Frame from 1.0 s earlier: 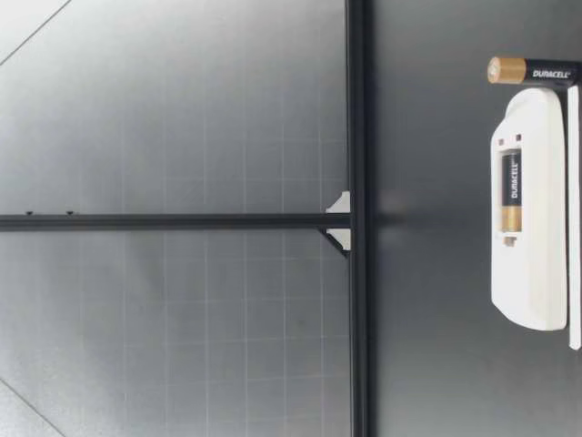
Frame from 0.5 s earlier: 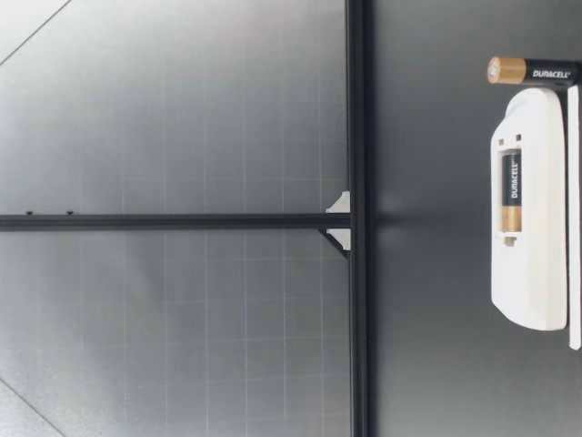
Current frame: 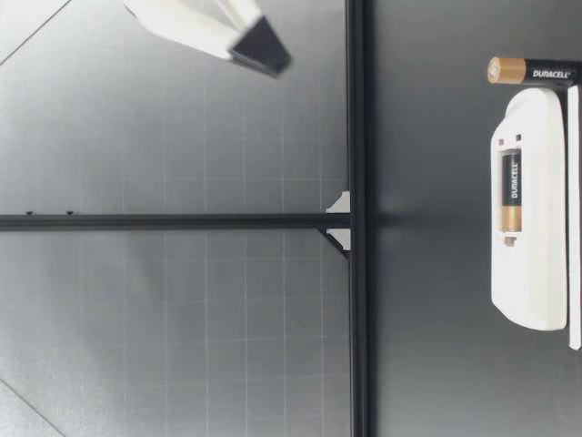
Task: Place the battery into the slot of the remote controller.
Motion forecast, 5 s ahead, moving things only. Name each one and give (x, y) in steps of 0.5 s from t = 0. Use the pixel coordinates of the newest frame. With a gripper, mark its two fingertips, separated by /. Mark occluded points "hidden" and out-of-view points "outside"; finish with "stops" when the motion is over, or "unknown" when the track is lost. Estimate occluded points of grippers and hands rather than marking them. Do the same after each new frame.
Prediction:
black and copper Duracell battery: (534, 73) (534, 73) (534, 73) (534, 73) (534, 73) (521, 78) (472, 99) (467, 124) (463, 149) (482, 171) (502, 180)
robot's left gripper: outside outside outside outside outside outside outside (335, 380)/(335, 380) (435, 333)/(435, 333) (479, 332)/(479, 332) (481, 331)/(482, 331)
robot's right gripper: (227, 56)/(227, 56) (321, 56)/(311, 68) (400, 64)/(372, 83) (461, 60)/(424, 79) (472, 66)/(439, 81) (464, 68)/(447, 76) (382, 89)/(373, 95) (317, 115)/(313, 120) (375, 126)/(368, 130) (413, 139)/(404, 142) (436, 146)/(425, 148)

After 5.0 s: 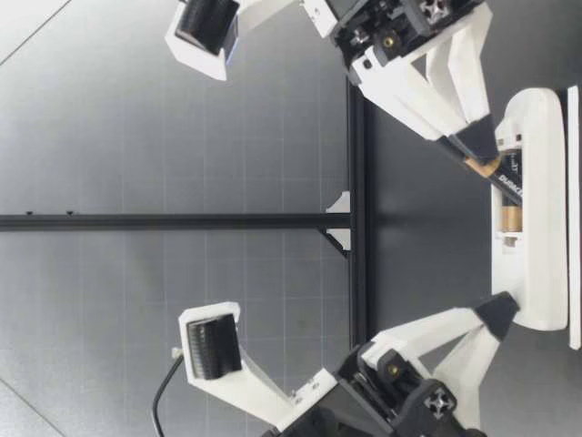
black and copper Duracell battery: (502, 180) (513, 186) (514, 179) (517, 176) (517, 176) (517, 176) (517, 176) (519, 181) (524, 188) stops
robot's left gripper: (481, 331)/(482, 331) (481, 331)/(481, 331) (480, 331)/(480, 331) (481, 331)/(481, 331) (481, 331)/(481, 331) (480, 331)/(480, 331) (481, 331)/(481, 331) (481, 331)/(481, 331) (481, 331)/(481, 331) (447, 296)/(447, 296) (443, 221)/(443, 221)
robot's right gripper: (436, 146)/(425, 148) (459, 145)/(447, 148) (458, 140)/(434, 145) (391, 161)/(388, 152) (352, 125)/(369, 114) (419, 106)/(424, 101) (430, 124)/(436, 119) (437, 142)/(442, 137) (460, 142)/(465, 137) (373, 125)/(377, 121) (360, 66)/(362, 63)

